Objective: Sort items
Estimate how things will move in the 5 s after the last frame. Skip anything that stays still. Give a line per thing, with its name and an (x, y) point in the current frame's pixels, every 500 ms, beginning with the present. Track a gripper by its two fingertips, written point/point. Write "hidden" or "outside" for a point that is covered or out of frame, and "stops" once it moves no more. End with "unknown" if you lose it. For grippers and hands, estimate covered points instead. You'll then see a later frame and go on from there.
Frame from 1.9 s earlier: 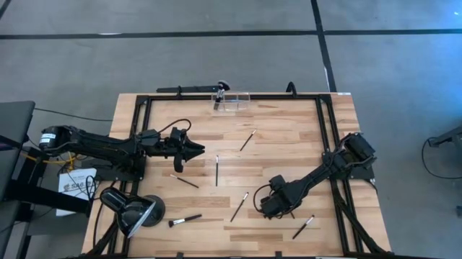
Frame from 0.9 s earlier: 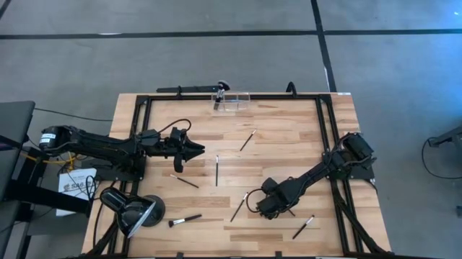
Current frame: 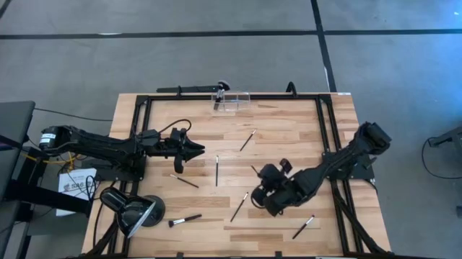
thin black makeup brush: (263, 178) (240, 154) (230, 120) (241, 92) (245, 87) (246, 87) (247, 89) (243, 96) stops
robot's left gripper: (205, 148)/(205, 152) (205, 141)/(205, 144) (205, 147)/(205, 151) (205, 154)/(205, 158) (205, 148)/(205, 152) (204, 139)/(204, 143) (204, 138)/(204, 142) (204, 138)/(204, 142) (204, 139)/(205, 143) (204, 138)/(205, 141) (204, 145)/(204, 148)
robot's right gripper: (259, 174)/(259, 174) (239, 152)/(239, 152) (225, 116)/(225, 116) (240, 87)/(240, 87) (243, 85)/(243, 85) (245, 83)/(245, 83) (245, 85)/(245, 85) (244, 89)/(245, 88) (243, 96)/(244, 95) (249, 124)/(251, 123) (248, 142)/(250, 141)

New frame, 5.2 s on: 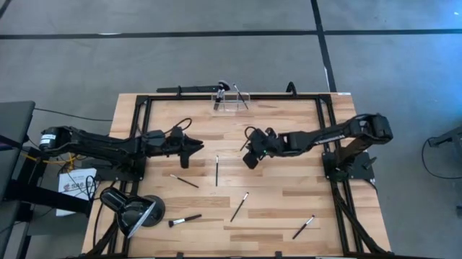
slim black makeup brush with silver ferrule: (217, 170) (217, 170) (217, 170) (217, 170) (217, 170) (214, 168) (210, 165) (204, 164) (197, 163) (191, 163) (187, 162)
robot's left gripper: (203, 143)/(204, 146) (212, 151)/(214, 154) (214, 143)/(216, 147) (221, 156)/(223, 159) (210, 158)/(215, 161) (213, 161)/(218, 164) (211, 160)/(215, 164) (198, 157)/(198, 157) (198, 157)/(198, 158) (196, 154)/(198, 158) (189, 158)/(191, 163)
robot's right gripper: (246, 146)/(248, 145) (246, 152)/(248, 150) (258, 129)/(259, 127) (267, 124)/(269, 122) (264, 125)/(266, 123) stops

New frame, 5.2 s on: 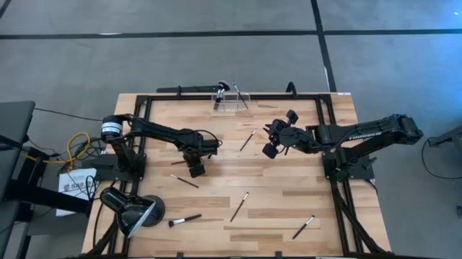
slim black makeup brush with silver ferrule: (186, 161) (196, 153) (206, 145) (210, 145) (210, 148) (212, 151) (215, 153) stops
robot's left gripper: (190, 158)/(191, 161) (196, 153)/(196, 154) (215, 142)/(215, 143) (210, 144)/(210, 145) (209, 144)/(209, 145) (212, 149)/(212, 149) (219, 152)/(219, 153) (218, 152)/(218, 152) (218, 156)/(218, 157) stops
robot's right gripper: (263, 128)/(265, 126) (263, 129)/(265, 126) (239, 144)/(240, 141) (215, 151)/(216, 146) (212, 152)/(213, 143) (212, 154)/(212, 147) (212, 157)/(212, 152) (214, 164)/(214, 159) (215, 164)/(214, 159) (215, 162)/(215, 159) (215, 156)/(215, 156)

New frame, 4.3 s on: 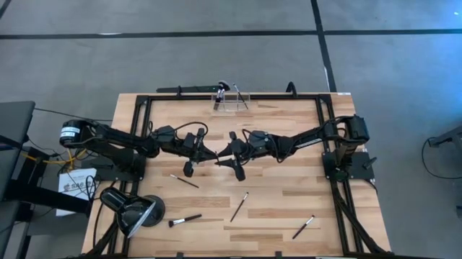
slim black makeup brush with silver ferrule: (218, 158) (218, 156) (220, 146) (228, 127) (233, 113) (239, 99) (242, 93) (241, 97) stops
robot's left gripper: (218, 157)/(218, 157) (218, 157)/(218, 158) (217, 147)/(217, 151) (210, 138)/(210, 143) (212, 138)/(212, 142) (212, 139)/(212, 143) (212, 139)/(212, 143) (212, 139)/(212, 143) (212, 139)/(212, 143) (213, 141)/(212, 146) (213, 143)/(212, 148)
robot's right gripper: (215, 164)/(214, 158) (215, 159)/(215, 158) (215, 149)/(215, 148) (229, 115)/(230, 114) (240, 90)/(241, 89) (241, 90)/(241, 90) (241, 95)/(242, 94) (242, 98)/(244, 97) (242, 105)/(244, 104) (250, 136)/(252, 134) (250, 169)/(251, 165)

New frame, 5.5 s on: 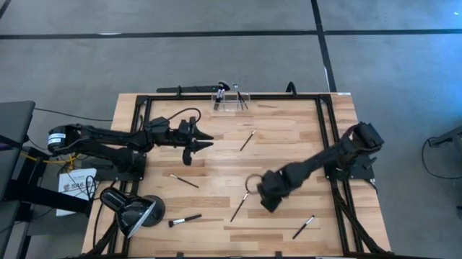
black makeup brush with wide silver ferrule: (303, 227) (303, 227) (303, 227) (303, 227) (303, 227) (303, 227) (303, 227) (303, 226) (293, 217) (275, 191) (256, 156)
robot's right gripper: (275, 200)/(279, 195) (310, 227)/(315, 224) (309, 222)/(317, 219) (306, 223)/(313, 221) (306, 223)/(313, 222) (306, 223)/(313, 222) (304, 222)/(310, 221) (304, 221)/(306, 220) (301, 218)/(301, 217) (272, 197)/(272, 197) (254, 151)/(254, 150)

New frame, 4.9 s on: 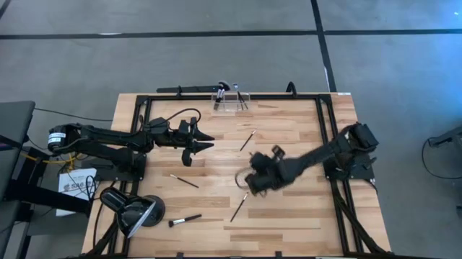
black makeup brush with wide silver ferrule: (259, 165) (244, 128) (241, 123) (239, 120) (239, 120) (239, 120) (239, 120) (242, 120) stops
robot's right gripper: (257, 158)/(257, 158) (236, 119)/(236, 119) (240, 104)/(240, 104) (239, 121)/(240, 119) (240, 122)/(240, 120) (238, 119)/(240, 115) (243, 121)/(244, 117) (247, 125)/(248, 121) (249, 125)/(249, 122) (250, 126)/(250, 125) (251, 128)/(251, 127)

